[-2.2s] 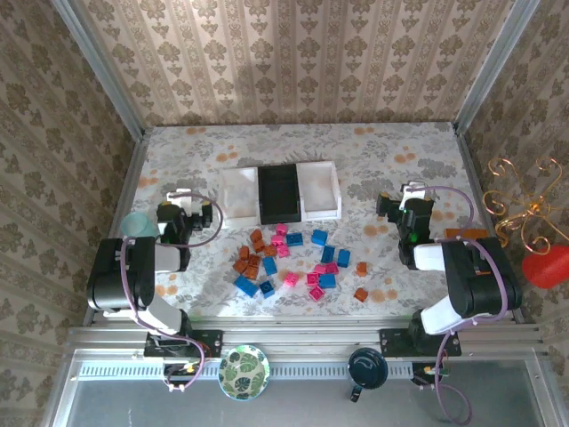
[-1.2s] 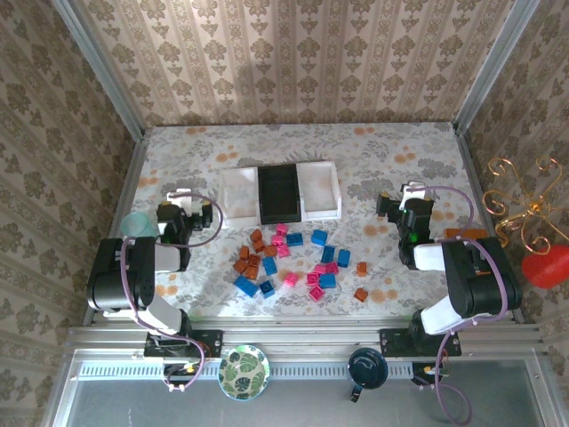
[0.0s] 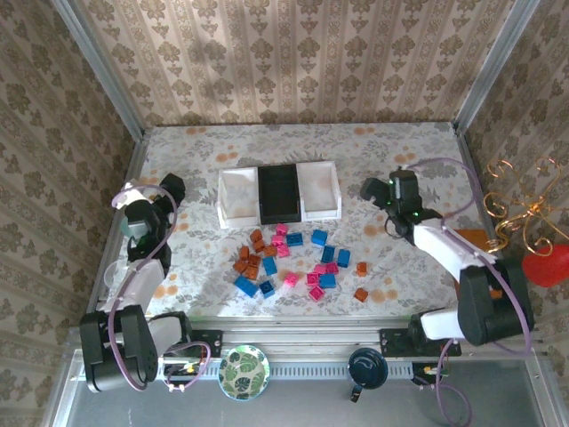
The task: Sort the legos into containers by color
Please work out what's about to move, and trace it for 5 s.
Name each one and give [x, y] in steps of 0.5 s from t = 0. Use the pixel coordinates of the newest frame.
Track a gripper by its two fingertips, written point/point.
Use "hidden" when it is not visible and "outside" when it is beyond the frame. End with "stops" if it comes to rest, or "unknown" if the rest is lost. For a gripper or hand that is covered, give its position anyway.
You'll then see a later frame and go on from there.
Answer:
blue lego brick: [319, 238] [319, 238] [319, 238] [319, 238] [319, 238] hidden hidden hidden hidden [324, 192] [324, 192]
robot's left gripper: [154, 195]/[172, 176] [189, 186]/[207, 173] [209, 199]/[231, 193] [210, 210]/[236, 204] [216, 220]/[242, 216] [215, 222]/[241, 218] [215, 225]/[241, 221] [214, 232]/[240, 228] [213, 250]/[238, 245] [224, 265]/[244, 261] [231, 249]/[249, 248]
robot's right gripper: [370, 186]/[397, 199] [334, 186]/[351, 191] [338, 189]/[346, 192] [337, 196]/[361, 202] [312, 232]/[340, 234] [314, 231]/[334, 235] [317, 232]/[331, 234] [321, 187]/[334, 190] [311, 180]/[334, 184] [320, 215]/[344, 218] [322, 217]/[346, 220]

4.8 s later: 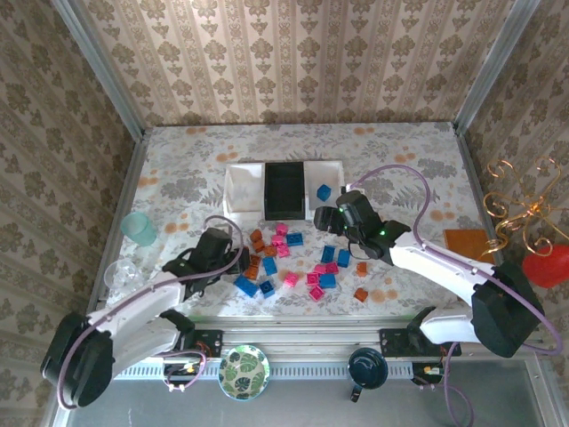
brown lego brick: [244, 253] hidden hidden hidden hidden hidden [250, 185] stops
pink lego brick: [291, 279] [291, 279] [291, 279] [291, 279] [291, 279] hidden hidden hidden hidden hidden [286, 197]
robot's left gripper: [226, 256]/[245, 255] [235, 247]/[250, 247] [238, 248]/[249, 248] [234, 230]/[241, 229] [228, 184]/[236, 182] [228, 172]/[249, 167] [206, 206]/[236, 201] [202, 216]/[232, 212] [203, 223]/[233, 218] [206, 235]/[233, 229] [209, 241]/[236, 234]
robot's right gripper: [320, 214]/[345, 217] [324, 216]/[348, 219] [325, 215]/[350, 219] [327, 214]/[351, 218] [329, 220]/[354, 223] [313, 254]/[335, 250] [281, 279]/[296, 267] [289, 287]/[301, 273] [292, 273]/[298, 266] [282, 194]/[290, 192] [273, 184]/[295, 180]

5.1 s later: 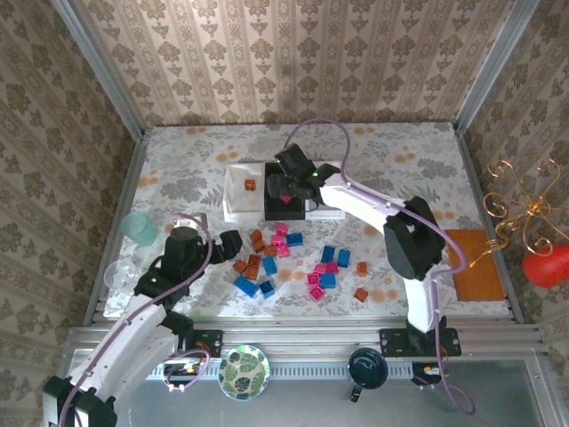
blue lego brick: [343, 258] [343, 258] [343, 258] [343, 258] hidden [324, 195] hidden hidden hidden [321, 201] [321, 201]
robot's left gripper: [209, 241]/[236, 234] [216, 243]/[242, 238] [218, 246]/[244, 241] [218, 247]/[244, 242] [219, 247]/[245, 241] [217, 248]/[243, 243] [223, 256]/[248, 253] [233, 272]/[259, 275] [207, 258]/[238, 258] stops
robot's right gripper: [275, 186]/[298, 182] [310, 231]/[335, 226] [337, 244]/[359, 246] [338, 254]/[355, 255] [343, 246]/[353, 247] [322, 190]/[331, 191] [310, 190]/[332, 189] [311, 247]/[334, 241] [262, 294]/[281, 277] [264, 292]/[274, 283] [290, 249]/[298, 245]

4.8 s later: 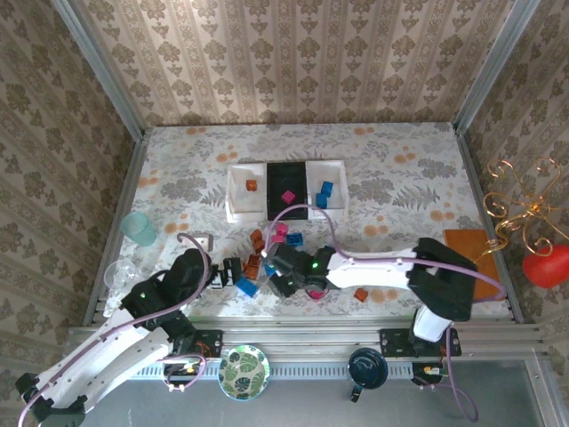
brown lego brick: [240, 266] hidden hidden hidden hidden hidden hidden hidden hidden [260, 192] [260, 192]
robot's left gripper: [204, 261]/[235, 261] [206, 260]/[237, 259] [216, 262]/[243, 261] [226, 266]/[243, 266] [224, 260]/[233, 258] [216, 260]/[240, 256] [220, 261]/[231, 259] [233, 226]/[242, 225] [248, 190]/[259, 189] [242, 181]/[265, 178] [227, 224]/[254, 220]
robot's right gripper: [275, 284]/[282, 278] [318, 186]/[327, 186] [311, 177]/[331, 178] [308, 194]/[329, 193] [312, 197]/[334, 195] [313, 198]/[335, 197] [316, 196]/[339, 195] [322, 201]/[345, 201] [326, 213]/[349, 213] [337, 241]/[360, 242] [352, 265]/[371, 268]

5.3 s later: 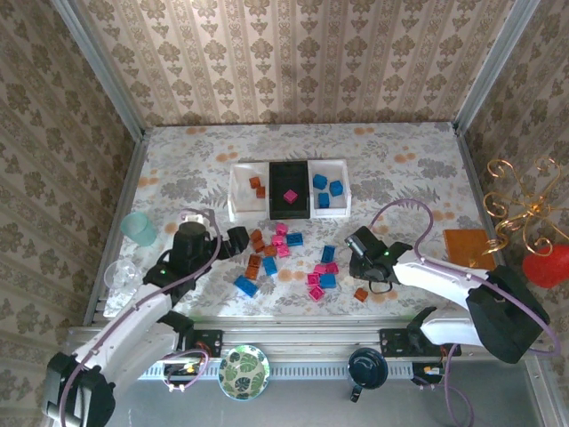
pink lego brick: [317, 293] [317, 293] [317, 293] [317, 293] hidden hidden hidden hidden hidden [284, 202] [284, 205]
pink lego brick: [313, 279] [313, 279] [313, 279] [313, 279] [313, 279] [313, 279] [304, 278] [297, 278] stops
blue lego brick: [327, 281] [327, 281] [327, 281] [327, 281] hidden hidden hidden hidden [311, 276] stops
robot's left gripper: [218, 238]/[244, 231] [211, 251]/[237, 243] [210, 261]/[236, 253] [210, 263]/[236, 255] [211, 264]/[237, 256] [212, 263]/[238, 255] [212, 263]/[237, 255] [212, 264]/[238, 255] [214, 264]/[239, 255] [214, 263]/[240, 255] [216, 259]/[240, 250]
robot's right gripper: [356, 268]/[366, 269] [299, 214]/[306, 214] [243, 185]/[250, 184] [241, 186]/[261, 181] [289, 253]/[310, 244] [314, 301]/[334, 290] [309, 297]/[323, 288] [292, 269]/[300, 265] [278, 186]/[286, 185] [281, 187]/[301, 185] [317, 238]/[339, 239]

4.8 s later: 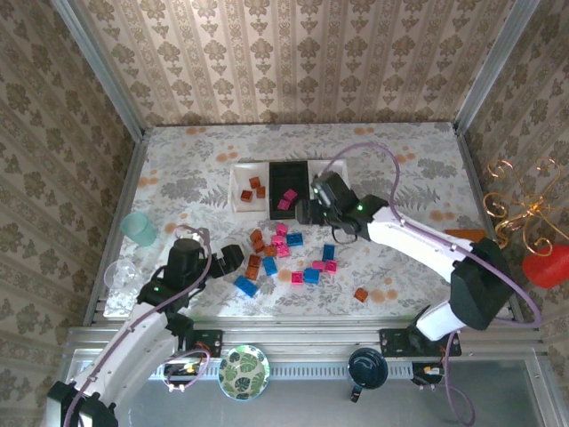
blue lego brick: [328, 253] [328, 253] [328, 253] hidden [325, 186] [325, 188] [325, 188] [325, 188] [325, 188] hidden hidden
robot's right gripper: [303, 211]/[325, 210] [317, 243]/[337, 245] [323, 246]/[332, 247] [325, 181]/[334, 182] [320, 173]/[340, 174] [340, 229]/[363, 231] [350, 280]/[373, 282] [351, 296]/[370, 296] [341, 279]/[352, 278] [266, 199]/[276, 198] [240, 180]/[259, 178]

